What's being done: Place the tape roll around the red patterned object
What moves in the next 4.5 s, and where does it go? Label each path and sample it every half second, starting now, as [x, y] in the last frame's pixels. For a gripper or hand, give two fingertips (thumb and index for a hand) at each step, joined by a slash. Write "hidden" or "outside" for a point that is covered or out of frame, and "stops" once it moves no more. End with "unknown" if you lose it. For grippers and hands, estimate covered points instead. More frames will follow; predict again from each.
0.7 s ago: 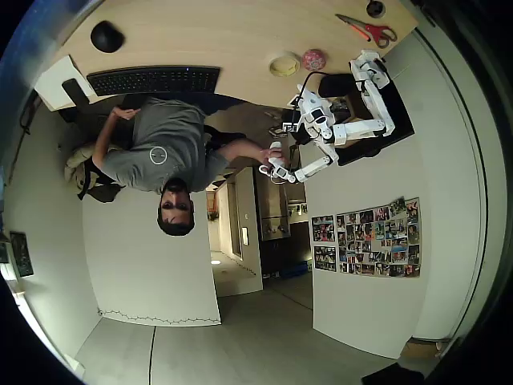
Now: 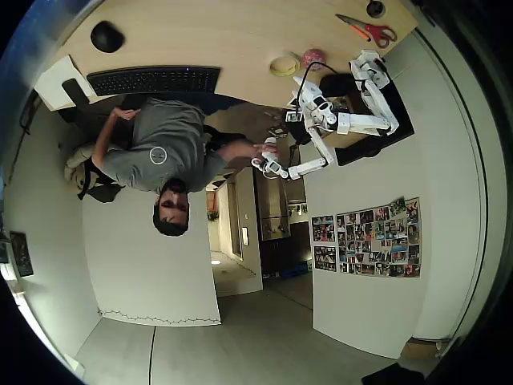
masking tape roll: [284, 64] [284, 64] [284, 64] [284, 66] [286, 70] [305, 72] [314, 62] stops
white robot gripper: [294, 77]/[297, 82] [290, 74]/[292, 80] [287, 70]/[287, 79] [285, 71]/[284, 79] [285, 79]/[285, 83] [303, 82]/[303, 85] [312, 73]/[309, 79] [317, 78]/[311, 88] [319, 96]/[312, 110] [316, 111]/[309, 128]
hand on the right: [260, 159]/[277, 149] [257, 158]/[273, 148] [254, 156]/[269, 146] [255, 160]/[269, 150] [261, 171]/[277, 164] [272, 164]/[288, 155] [273, 158]/[290, 149] [279, 165]/[298, 158] [290, 178]/[310, 172] [295, 183]/[314, 176]

